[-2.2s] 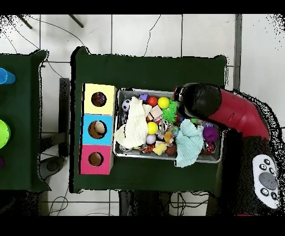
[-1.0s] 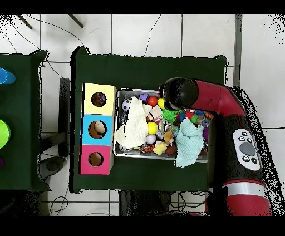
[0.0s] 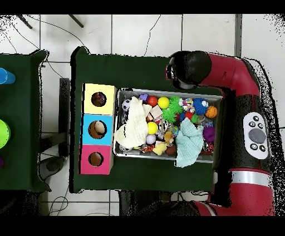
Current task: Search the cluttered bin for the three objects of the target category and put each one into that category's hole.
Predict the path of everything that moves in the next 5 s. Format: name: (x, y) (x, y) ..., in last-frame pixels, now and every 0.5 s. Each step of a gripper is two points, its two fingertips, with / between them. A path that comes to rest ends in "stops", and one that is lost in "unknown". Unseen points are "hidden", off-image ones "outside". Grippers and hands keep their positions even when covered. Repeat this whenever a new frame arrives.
gripper: (180, 73)/(180, 73) (183, 81)/(183, 81) (186, 86)/(186, 86) (192, 85)/(192, 85) (193, 88)/(193, 88) (192, 89)/(194, 89) (185, 97)/(194, 96) (183, 104)/(192, 104) (184, 104)/(192, 103) (183, 104)/(191, 104) (183, 102)/(191, 101)

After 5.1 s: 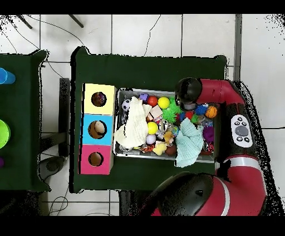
multicoloured patterned cloth: hidden hidden (190, 112) (190, 116) (185, 120) (164, 122) (144, 124) (151, 115) (156, 112) (163, 112) (172, 112)
green puffer ball with eyes: (176, 105) (176, 105) hidden hidden (169, 114) (148, 115) (126, 118) (125, 116) (125, 114) stops
gripper: (183, 102)/(191, 101) (187, 102)/(187, 102) (185, 106)/(185, 106) (183, 112)/(183, 112) (179, 110)/(179, 110) (155, 112)/(155, 112) (131, 116)/(132, 115) (124, 112)/(134, 111) (123, 111)/(133, 109) (135, 112)/(144, 110) (153, 111)/(162, 109)

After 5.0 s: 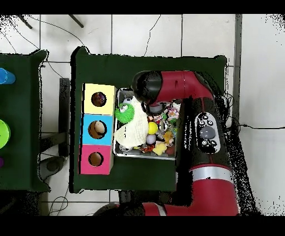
multicoloured patterned cloth: (172, 112) (175, 112) (176, 112) (177, 112) (180, 113) (180, 111) (176, 112) (167, 113) (150, 106) (126, 96) hidden
gripper: (153, 111)/(162, 109) (167, 106)/(176, 104) (170, 105)/(178, 103) (169, 106)/(178, 104) (173, 108)/(182, 107) (175, 108)/(179, 107) (173, 107)/(173, 107) (167, 110)/(167, 110) (152, 105)/(152, 105) (123, 91)/(123, 91) (92, 80)/(92, 80)

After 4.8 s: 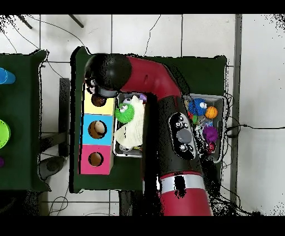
multicoloured patterned cloth: hidden hidden hidden (102, 107) (103, 113) (102, 112) (101, 106) (100, 104) stops
gripper: (100, 81)/(100, 81) (86, 83)/(86, 83) (93, 90)/(93, 90) (101, 98)/(101, 98) (104, 112)/(104, 112) (101, 110)/(101, 110) (97, 98)/(97, 98) (99, 99)/(99, 99) (102, 103)/(102, 103) (99, 100)/(106, 101) (99, 100)/(106, 102)

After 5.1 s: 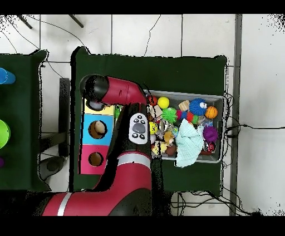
gripper: (101, 101)/(104, 101) (102, 100)/(102, 100) (102, 94)/(102, 94) (104, 89)/(104, 89) (105, 91)/(105, 91) (102, 102)/(102, 102) (99, 102)/(99, 102) (98, 91)/(98, 91) (97, 92)/(97, 92) (95, 100)/(95, 100) (96, 101)/(96, 101)

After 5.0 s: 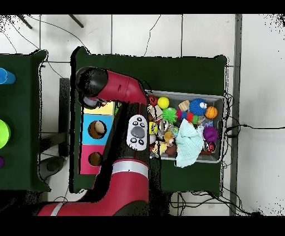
gripper: (96, 101)/(96, 101) (99, 105)/(99, 105) (101, 105)/(101, 105) (100, 106)/(100, 106) (97, 100)/(97, 100) (98, 92)/(98, 92) (114, 91)/(114, 91) (145, 96)/(145, 96) (166, 106)/(168, 106) (158, 107)/(166, 110) (146, 108)/(154, 111)

